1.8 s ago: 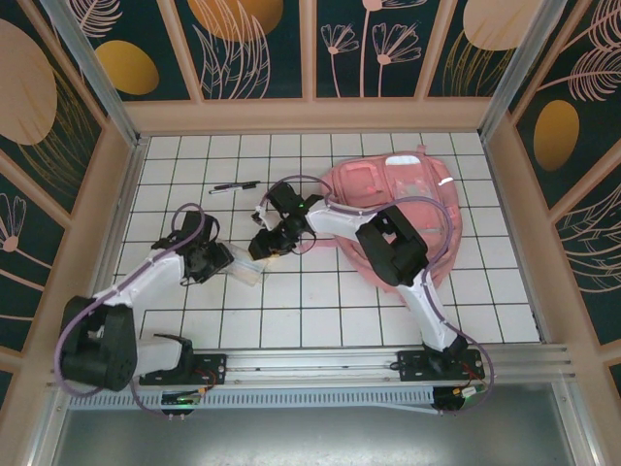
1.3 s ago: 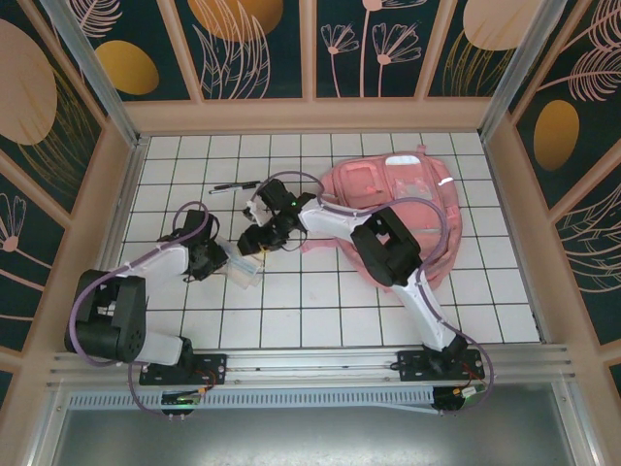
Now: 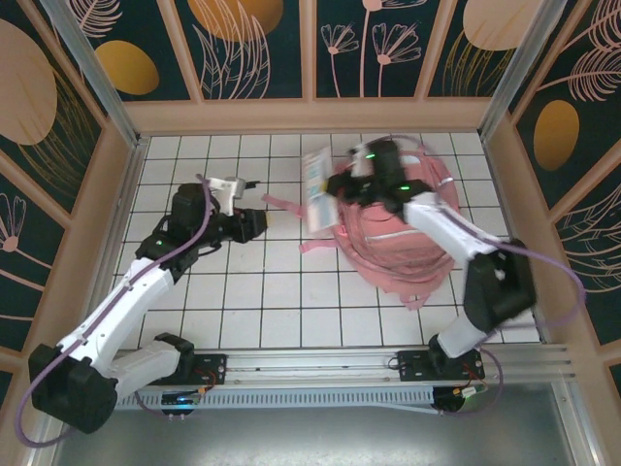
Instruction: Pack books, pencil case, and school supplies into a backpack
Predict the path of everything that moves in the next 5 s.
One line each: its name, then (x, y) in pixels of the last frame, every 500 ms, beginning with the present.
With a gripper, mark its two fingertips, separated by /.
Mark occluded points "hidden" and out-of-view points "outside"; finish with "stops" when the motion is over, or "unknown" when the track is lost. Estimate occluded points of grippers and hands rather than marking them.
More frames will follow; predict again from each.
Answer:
clear plastic pencil case: (319, 189) (396, 197) (474, 204) (468, 209) (467, 216) (464, 224) (403, 217) hidden hidden hidden hidden
robot's left gripper: (259, 215)/(269, 216) (360, 221)/(373, 244) (372, 227)/(378, 258) (386, 230)/(386, 259) (394, 232)/(394, 232) (392, 178)/(392, 178) (399, 186)/(399, 186) (400, 187)/(400, 187) (398, 182)/(398, 182) (398, 186)/(398, 186) (394, 183)/(394, 183)
robot's right gripper: (320, 188)/(320, 189) (475, 193)/(475, 193) (471, 203)/(471, 203) (465, 209)/(465, 209) (463, 213)/(463, 214) (458, 228)/(458, 228) (410, 209)/(410, 209) (396, 191)/(398, 204) (400, 190)/(408, 214) (389, 205)/(392, 214) (373, 191)/(374, 196)

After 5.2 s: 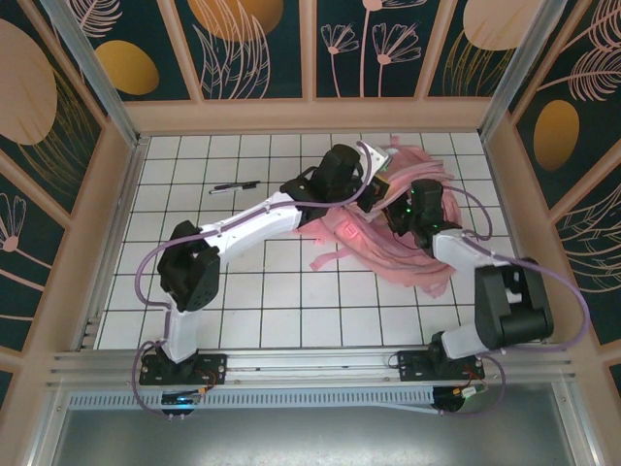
pink backpack: (384, 216) (382, 218) (380, 221) (380, 222) (362, 233) (346, 234) (330, 235) (324, 236) (323, 238) (322, 240) (316, 242)
robot's left gripper: (389, 185)/(389, 185) (381, 192)/(391, 205) (355, 150)/(370, 162) (338, 218)/(350, 228) (328, 277)/(338, 288) (308, 261)/(315, 282) (294, 274)/(300, 298) (304, 275)/(304, 275) (306, 277)/(306, 277) (307, 274)/(307, 274) (295, 272)/(295, 272)
robot's right gripper: (375, 196)/(381, 207) (439, 223)/(457, 240) (421, 217)/(437, 227) (419, 217)/(429, 224) (387, 195)/(397, 200) (341, 188)/(358, 193) (410, 186)/(439, 197) (360, 239)/(371, 241) (322, 278)/(331, 274) (332, 269)/(332, 269) (371, 257)/(372, 257)

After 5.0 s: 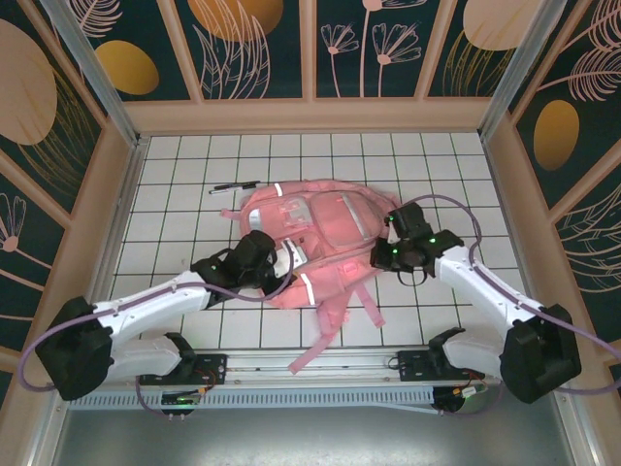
pink backpack: (316, 242) (303, 249) (299, 250) (291, 260) (291, 262) (291, 262) (284, 252) (281, 248) (276, 254) (278, 268) (278, 272)
robot's left gripper: (295, 272)/(295, 272) (283, 264)/(291, 286) (310, 272)/(310, 272) (291, 289)/(291, 289) (292, 275)/(292, 302) (342, 275)/(344, 312) (329, 285)/(329, 285) (302, 269)/(315, 294) (275, 258)/(300, 266) (300, 252)/(326, 260) (305, 273)/(337, 282)
robot's right gripper: (371, 257)/(371, 257) (342, 281)/(342, 281) (331, 281)/(331, 281) (378, 244)/(378, 244) (363, 261)/(370, 263) (373, 248)/(384, 250) (364, 248)/(374, 250) (348, 232)/(363, 233) (357, 251)/(357, 251) (352, 286)/(352, 286) (358, 277)/(370, 282)

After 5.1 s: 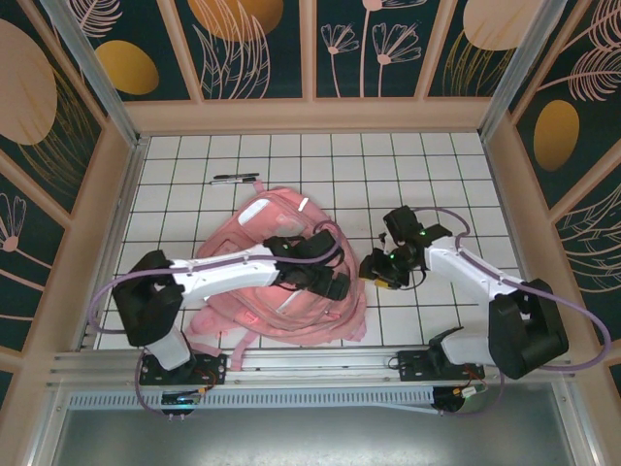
pink backpack: (278, 273) (278, 270) (277, 267) (275, 265) (273, 262) (271, 259) (273, 258) (273, 258) (268, 261) stops
robot's left gripper: (309, 278)/(341, 289) (320, 278)/(321, 278) (315, 264)/(315, 264) (309, 250)/(309, 250) (309, 250)/(309, 250) (310, 248)/(310, 248) (313, 250)/(313, 250) (316, 252)/(319, 254) (304, 255)/(314, 273) (308, 283)/(320, 300) (314, 292)/(314, 292)
robot's right gripper: (359, 276)/(371, 280) (357, 268)/(369, 272) (347, 270)/(358, 271) (319, 292)/(324, 281) (316, 294)/(320, 287) (322, 285)/(322, 285) (335, 272)/(335, 272) (325, 277)/(325, 277) (322, 287)/(322, 287) stops

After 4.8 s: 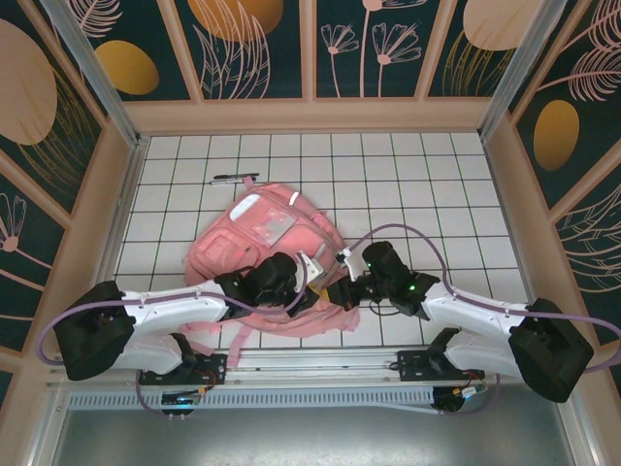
pink backpack: (268, 264) (270, 262) (273, 264) (292, 262) (306, 260) (303, 260) (299, 260) (302, 260) (310, 260) stops
robot's left gripper: (314, 289)/(318, 294) (312, 290)/(312, 290) (310, 298)/(310, 298) (308, 302)/(308, 302) (321, 285)/(318, 313) (327, 286)/(329, 316) (327, 297)/(327, 297) (323, 306)/(323, 306) (329, 302)/(328, 307) (313, 284)/(312, 310) (301, 277)/(302, 296)
robot's right gripper: (321, 292)/(321, 292) (331, 275)/(331, 275) (344, 261)/(344, 261) (359, 265)/(359, 265) (360, 283)/(360, 283) (343, 292)/(343, 292) (348, 289)/(348, 289) (355, 259)/(355, 259) (382, 243)/(382, 244) (372, 250)/(382, 249) (358, 253)/(368, 249)

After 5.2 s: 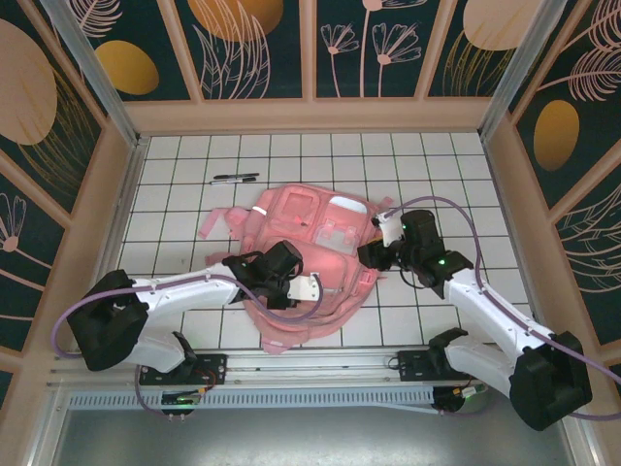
pink backpack: (311, 260) (311, 261) (311, 261) (318, 259) (334, 251) stops
robot's left gripper: (301, 291)/(301, 294) (304, 288)/(304, 288) (307, 286)/(307, 286) (317, 279)/(317, 279) (329, 273)/(329, 275) (329, 253)/(333, 267) (336, 281)/(343, 297) (334, 282)/(343, 299) (326, 281)/(335, 300) (325, 280)/(332, 300) (322, 279)/(330, 301)
robot's right gripper: (356, 248)/(365, 242) (352, 275)/(352, 261) (349, 282)/(349, 268) (351, 282)/(351, 282) (348, 297)/(348, 287) (350, 305)/(347, 292) (368, 285)/(365, 265) (359, 280)/(358, 272) (351, 276)/(350, 272) (355, 282)/(352, 263) (345, 273)/(345, 273)

